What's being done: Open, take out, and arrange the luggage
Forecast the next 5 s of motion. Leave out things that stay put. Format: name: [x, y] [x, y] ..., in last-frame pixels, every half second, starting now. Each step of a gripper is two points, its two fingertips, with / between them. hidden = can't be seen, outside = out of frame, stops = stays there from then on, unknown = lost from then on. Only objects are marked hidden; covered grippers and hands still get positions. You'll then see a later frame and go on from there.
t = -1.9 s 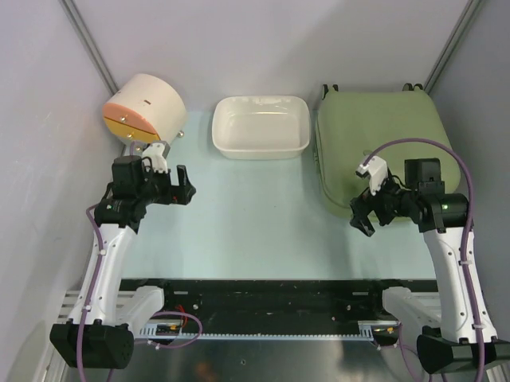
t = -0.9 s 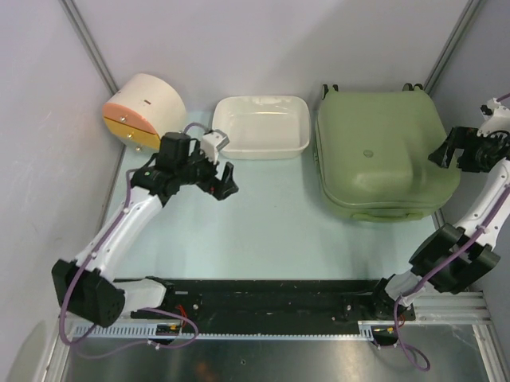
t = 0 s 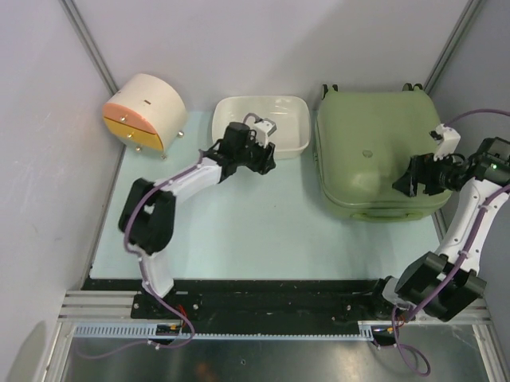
green hard-shell suitcase: [385, 153] [385, 153] [385, 153] [385, 153] [368, 158] [358, 166] stops
robot's left gripper: [266, 159]/[275, 165] [265, 157]/[276, 162] [263, 151]/[278, 163] [253, 166]/[268, 180] [247, 166]/[263, 178] [223, 171]/[242, 174] [255, 223]/[268, 225] [301, 242]/[311, 236] [314, 233]/[323, 224] [273, 212]/[282, 208] [312, 226]/[307, 244]
robot's right gripper: [394, 185]/[417, 179] [366, 236]/[376, 213] [371, 247]/[378, 227] [376, 236]/[382, 217] [335, 228]/[336, 222] [282, 232]/[291, 211] [314, 163]/[336, 149] [366, 146]/[393, 139] [372, 146]/[398, 141] [371, 146]/[397, 141] [381, 145]/[409, 141]

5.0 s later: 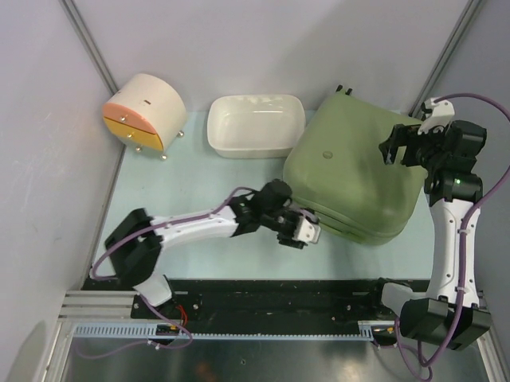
green hard-shell suitcase: [356, 167] [356, 167] [348, 166] [312, 173] [302, 176] [302, 176] [302, 176] [302, 176] [302, 176] [308, 178] [308, 178]
white plastic tub: [256, 126] [256, 126] [250, 126] [222, 125] [215, 126] stops
small rounded drawer cabinet: [144, 114] [144, 114] [144, 114] [135, 115] [129, 116] stops
robot's left gripper: [314, 227]/[308, 245] [329, 223]/[322, 237] [312, 225]/[312, 225] [242, 206]/[241, 208] [219, 183]/[214, 209] [204, 170]/[221, 188] [195, 160]/[217, 175] [196, 154]/[219, 167] [199, 156]/[221, 168] [203, 160]/[224, 171] [260, 154]/[273, 176]
robot's right gripper: [381, 145]/[410, 142] [388, 147]/[416, 145] [386, 152]/[414, 150] [384, 152]/[412, 150] [406, 155]/[430, 157] [402, 198]/[414, 195] [370, 227]/[383, 219] [356, 224]/[367, 216] [362, 219]/[362, 219] [380, 210]/[380, 210] [384, 202]/[384, 202]

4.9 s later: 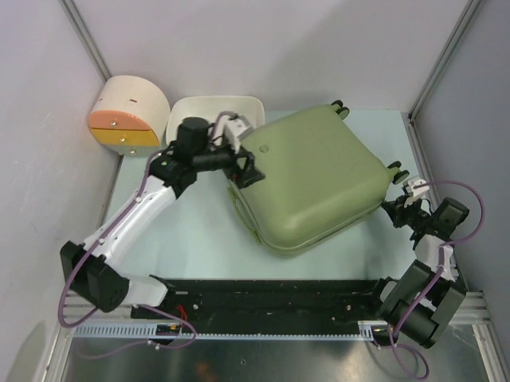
robot's left gripper: [250, 155]/[265, 175] [273, 154]/[284, 174] [273, 148]/[284, 167] [267, 150]/[278, 172] [251, 171]/[263, 193] [220, 218]/[236, 220] [234, 220]/[242, 216] [237, 206]/[237, 206] stops
robot's right gripper: [384, 202]/[384, 202] [386, 195]/[386, 195] [391, 175]/[394, 174] [417, 153]/[439, 139] [392, 131]/[410, 121] [374, 154]/[380, 149] [375, 182]/[380, 175] [371, 185]/[377, 177] [407, 209]/[419, 199] [378, 228]/[386, 217] [373, 228]/[378, 219]

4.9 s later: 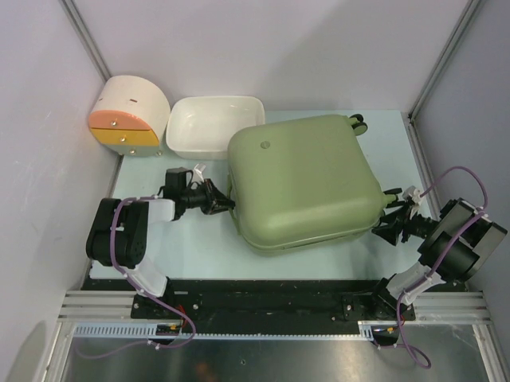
green hard-shell suitcase: [306, 182] [304, 182] [303, 182] [300, 182] [298, 181] [298, 181] [297, 180] [297, 180] [280, 185] [267, 193] [265, 195]
robot's left gripper: [233, 205]/[235, 204] [233, 202]/[233, 202] [227, 203]/[227, 203] [222, 205]/[223, 204] [221, 206]/[222, 205] [221, 205]/[222, 204] [221, 202]/[222, 201] [221, 202]/[222, 201] [211, 196]/[212, 195] [201, 179]/[205, 178] [203, 177]/[203, 177]
robot's right gripper: [372, 229]/[379, 219] [371, 224]/[373, 222] [370, 224]/[370, 224] [372, 220]/[372, 220] [373, 212]/[373, 212] [369, 200]/[369, 200] [358, 184]/[358, 184] [352, 178]/[352, 178] [336, 194]/[336, 194] [328, 212]/[328, 212] [334, 194]/[334, 194]

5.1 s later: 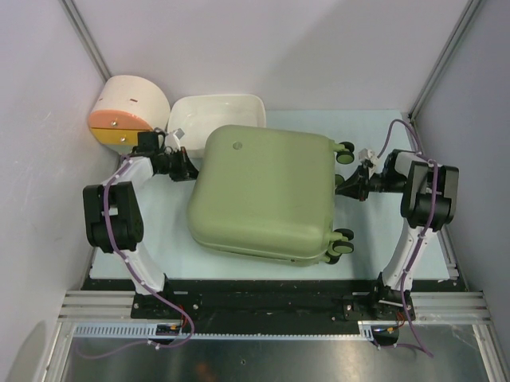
green hard-shell suitcase: [265, 195] [267, 193] [270, 190] [272, 188] [272, 188] [272, 188] [272, 188] [273, 189] [281, 192] stops
robot's left gripper: [203, 177]/[203, 177] [203, 177]/[203, 177] [203, 176]/[203, 176] [206, 177]/[206, 177] [195, 171]/[207, 168] [179, 159]/[196, 158] [183, 182]/[200, 182] [184, 190]/[201, 190] [185, 211]/[199, 203] [194, 212]/[207, 207] [198, 211]/[209, 214]
robot's right gripper: [334, 191]/[334, 191] [335, 176]/[335, 176] [334, 168]/[334, 168] [328, 153]/[328, 153] [350, 166]/[353, 146] [366, 141]/[375, 117] [333, 141]/[331, 115] [331, 144]/[329, 134] [366, 150]/[368, 143] [392, 176]/[403, 154] [352, 166]/[353, 141]

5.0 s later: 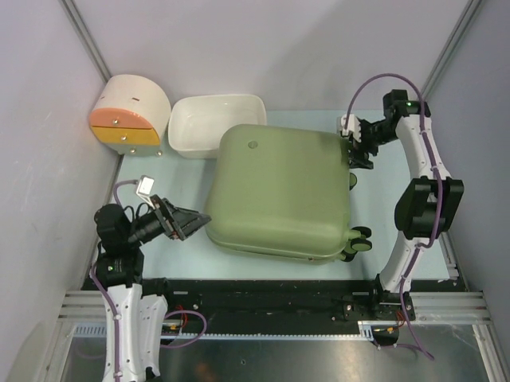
green hard-shell suitcase: [281, 193] [286, 193] [310, 194] [333, 185] [351, 172] [359, 165] [347, 165] [329, 161] [345, 153] [340, 138] [328, 135]
robot's left gripper: [198, 212]/[209, 215] [202, 225]/[212, 224] [202, 229]/[212, 225] [239, 215]/[250, 212] [280, 170]/[292, 165] [276, 138]/[288, 140] [252, 197]/[265, 202] [260, 197]/[276, 205] [273, 179]/[284, 184] [267, 132]/[281, 136] [250, 139]/[265, 149]
robot's right gripper: [350, 167]/[350, 142] [351, 161]/[350, 148] [395, 182]/[400, 172] [408, 195]/[421, 178] [408, 177]/[427, 152] [442, 164]/[466, 154] [419, 200]/[433, 185] [380, 206]/[389, 184] [389, 210]/[400, 192] [361, 196]/[373, 182] [336, 204]/[345, 185]

